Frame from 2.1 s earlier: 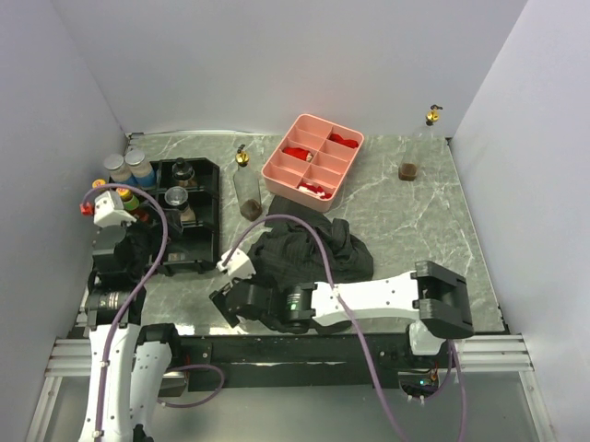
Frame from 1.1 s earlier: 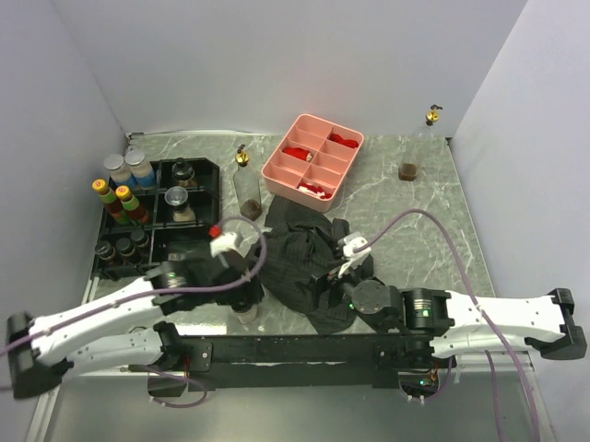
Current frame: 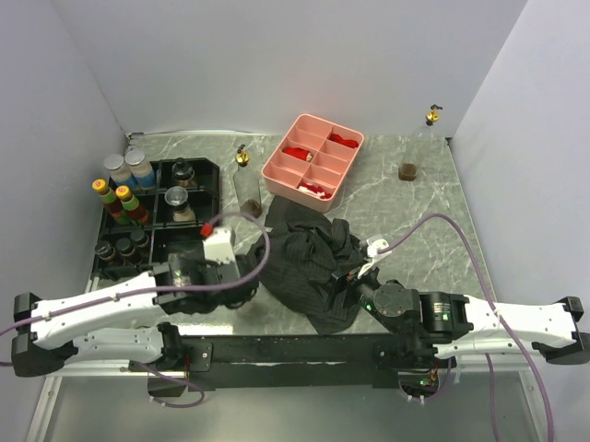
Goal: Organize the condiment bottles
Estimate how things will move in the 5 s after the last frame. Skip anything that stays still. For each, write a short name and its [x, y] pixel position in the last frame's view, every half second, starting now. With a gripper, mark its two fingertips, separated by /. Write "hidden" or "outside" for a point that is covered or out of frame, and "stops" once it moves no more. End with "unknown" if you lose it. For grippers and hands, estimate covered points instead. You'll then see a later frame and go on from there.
black-capped shaker jar: hidden [198, 212] [191, 175] [203, 162] [197, 167] [198, 168] [198, 168] [198, 168] hidden hidden hidden
robot's left gripper: [228, 286]/[248, 284] [175, 195]/[194, 184] [181, 153]/[198, 144] [195, 158]/[211, 151] [186, 159]/[203, 153] [184, 164]/[209, 155] [182, 139]/[209, 128] [226, 142]/[256, 145] [235, 157]/[263, 164] [245, 162]/[253, 164] [235, 158]/[245, 159]
robot's right gripper: [309, 279]/[338, 264] [311, 280]/[339, 265] [313, 281]/[341, 266] [317, 278]/[345, 263] [320, 274]/[348, 260] stops

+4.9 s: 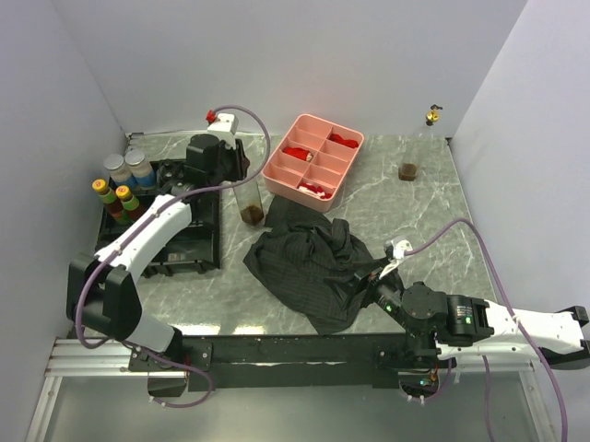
glass bottle with gold spout: [246, 192] [214, 182] [183, 210] [165, 230] [164, 230] hidden [158, 234] stops
robot's left gripper: [238, 159]/[248, 160] [197, 153]/[209, 153] [162, 185]/[174, 182] [144, 200]/[156, 196] [145, 211]/[157, 207] [131, 222]/[157, 207] [120, 211]/[154, 191] [136, 151]/[174, 139] [239, 190]/[269, 197] [246, 229]/[272, 239] [245, 247]/[270, 258]
robot's right gripper: [323, 277]/[350, 263] [323, 278]/[350, 264] [326, 278]/[352, 264] [332, 276]/[356, 263] [332, 278]/[356, 264] [334, 278]/[357, 265] [333, 280]/[356, 266] [324, 282]/[350, 267] [338, 238]/[371, 234] [391, 182]/[423, 195] [412, 142]/[441, 154]

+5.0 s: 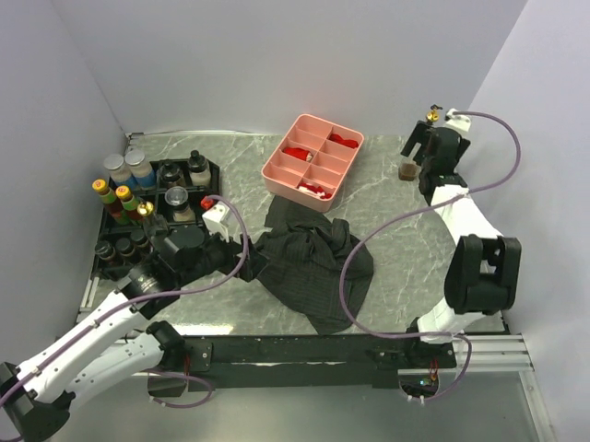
glass bottle with gold spout: [417, 151] [417, 151] [416, 151] [409, 158] [354, 176] [290, 242] [258, 281] [250, 293] stops
robot's left gripper: [245, 247]/[270, 258] [240, 246]/[264, 260] [237, 244]/[261, 258] [235, 243]/[260, 256] [231, 240]/[257, 252] [202, 210]/[227, 217] [184, 213]/[210, 217] [181, 223]/[208, 225] [199, 231]/[228, 234] [217, 235]/[242, 251] [237, 248]/[257, 272]
robot's right gripper: [412, 142]/[441, 154] [406, 135]/[436, 139] [411, 134]/[430, 136] [407, 140]/[428, 143] [348, 158]/[371, 153] [279, 236]/[297, 221] [244, 275]/[261, 258] [234, 284]/[255, 265] [236, 281]/[264, 256] [276, 270]/[302, 247] [292, 267]/[320, 247]

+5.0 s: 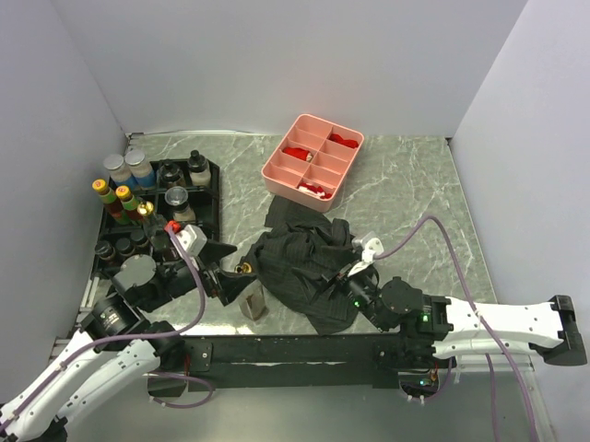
glass bottle with gold spout: [250, 293] [250, 293] [248, 289] [239, 265] [222, 235] [202, 217] [191, 221] [193, 226] stops
robot's left gripper: [237, 247]/[257, 272] [243, 252]/[260, 275] [249, 256]/[257, 265] [234, 228]/[245, 233] [209, 193]/[223, 194] [191, 182]/[206, 182] [179, 189]/[193, 188] [181, 193]/[197, 192] [166, 185]/[203, 180] [190, 155]/[225, 158] [266, 221]/[292, 238]
robot's right gripper: [293, 267]/[321, 247] [297, 267]/[325, 247] [302, 267]/[330, 248] [301, 268]/[329, 249] [302, 267]/[329, 249] [309, 266]/[336, 248] [311, 266]/[338, 249] [318, 265]/[345, 248] [323, 265]/[350, 248] [325, 257]/[353, 247] [356, 250]/[385, 251]

